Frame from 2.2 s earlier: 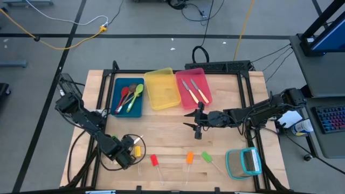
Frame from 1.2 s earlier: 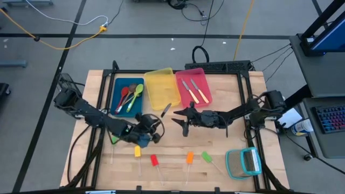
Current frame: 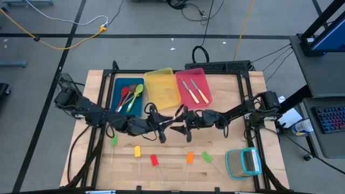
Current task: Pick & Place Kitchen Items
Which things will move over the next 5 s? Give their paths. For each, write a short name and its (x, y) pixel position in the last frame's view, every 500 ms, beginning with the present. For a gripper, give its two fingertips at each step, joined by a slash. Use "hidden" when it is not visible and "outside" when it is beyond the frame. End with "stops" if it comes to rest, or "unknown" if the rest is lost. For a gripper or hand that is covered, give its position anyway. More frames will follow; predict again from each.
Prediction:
knife with cream handle: (175, 117) (176, 117) (176, 117) (176, 118) (178, 115) (190, 100) (194, 89) (196, 81) (196, 88) (196, 91) (196, 92)
robot's left gripper: (174, 117)/(175, 119) (176, 118)/(177, 120) (176, 119)/(177, 121) (175, 120)/(176, 123) (173, 122)/(174, 124) (172, 121)/(173, 123) (172, 119)/(173, 122) (172, 120)/(173, 122) (172, 120)/(173, 122) (171, 120)/(172, 123) (167, 123)/(168, 126)
robot's right gripper: (170, 127)/(170, 121) (170, 123)/(170, 121) (170, 124)/(170, 121) (170, 124)/(170, 122) (174, 121)/(174, 118) (191, 96)/(193, 94) (192, 90)/(194, 88) (198, 93)/(199, 92) (198, 94)/(201, 92) (196, 92)/(199, 91) (191, 90)/(193, 88)

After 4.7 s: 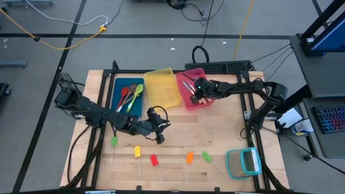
robot's left gripper: (170, 121)/(171, 124) (166, 127)/(167, 130) (151, 138)/(152, 140) (131, 133)/(132, 135) (120, 137)/(122, 139) (110, 135)/(117, 140) (110, 138)/(118, 142) (110, 138)/(117, 142) (110, 138)/(117, 141) (111, 140)/(117, 142) (118, 138)/(119, 138)
robot's right gripper: (194, 92)/(197, 91) (188, 91)/(190, 88) (174, 94)/(175, 91) (173, 102)/(174, 95) (175, 119)/(175, 112) (182, 124)/(181, 117) stops

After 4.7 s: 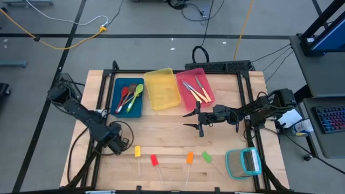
green spatula with clear handle: (113, 150) hidden hidden hidden (152, 92) (153, 92) (153, 93) (154, 94) stops
robot's left gripper: (116, 140)/(118, 141) (124, 136)/(126, 136) (142, 117)/(143, 118) (162, 89)/(164, 89) (161, 80)/(162, 80) (159, 83)/(160, 83) (158, 82)/(159, 82) (157, 85)/(158, 85) (157, 85)/(158, 85) (156, 84)/(159, 85) (160, 86)/(162, 87)

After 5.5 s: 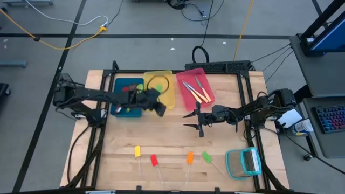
yellow spatula with clear handle: (139, 161) (139, 161) (139, 161) (139, 161) (139, 161) (139, 161) (139, 161) (139, 161) (139, 160) (141, 155) (145, 147)
robot's left gripper: (164, 104)/(166, 106) (149, 137)/(152, 138) (134, 148)/(137, 149) (132, 149)/(135, 151) (129, 152)/(134, 154) (129, 149)/(136, 152) (134, 149)/(141, 151) (134, 149)/(141, 152) (135, 150)/(139, 151) (139, 147)/(141, 148) (144, 142)/(145, 143)
robot's right gripper: (183, 124)/(182, 118) (183, 124)/(182, 118) (183, 124)/(182, 118) (183, 124)/(182, 118) (183, 125)/(183, 118) (184, 125)/(183, 119) (184, 125)/(183, 119) (188, 122)/(190, 117) stops

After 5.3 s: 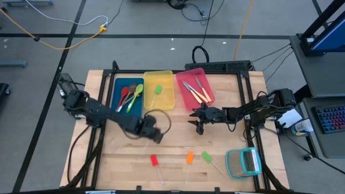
yellow spatula with clear handle: (148, 142) (156, 102) (158, 87) (159, 94) (159, 94) (161, 97) stops
robot's left gripper: (153, 132)/(154, 132) (164, 93)/(165, 94) (157, 80)/(158, 81) (159, 87)/(161, 87) (158, 86)/(161, 87) (162, 84)/(166, 86) (161, 96)/(164, 99) (159, 115)/(161, 119) (159, 114)/(161, 119) (154, 109)/(156, 113) (151, 110)/(154, 114)
robot's right gripper: (187, 121)/(189, 116) (187, 121)/(188, 116) (186, 120)/(188, 115) (186, 120)/(188, 115) (186, 120)/(188, 115) (186, 119)/(188, 114) (186, 119)/(188, 114) (187, 130)/(187, 124) (182, 140)/(183, 134) (200, 155)/(202, 150) (205, 158)/(207, 152)

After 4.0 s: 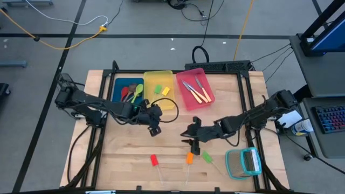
green spatula with clear handle: (213, 163) (213, 163) (213, 163) (213, 163) (213, 163) (212, 162) hidden (171, 108) (169, 92) (172, 90) (173, 93)
robot's left gripper: (159, 114)/(161, 119) (154, 109)/(156, 113) (151, 110)/(154, 114) (153, 111)/(155, 115) (153, 111)/(155, 115) (153, 111)/(155, 115) (147, 109)/(150, 113) (137, 98)/(140, 102) (136, 97)/(139, 101) stops
robot's right gripper: (182, 140)/(183, 134) (200, 155)/(202, 150) (205, 158)/(207, 152) (205, 161)/(209, 153) (208, 157)/(211, 151) (206, 156)/(206, 155) (191, 142)/(191, 141) (168, 111)/(169, 111) (163, 84)/(164, 84) (168, 82)/(168, 82) (170, 88)/(171, 87)

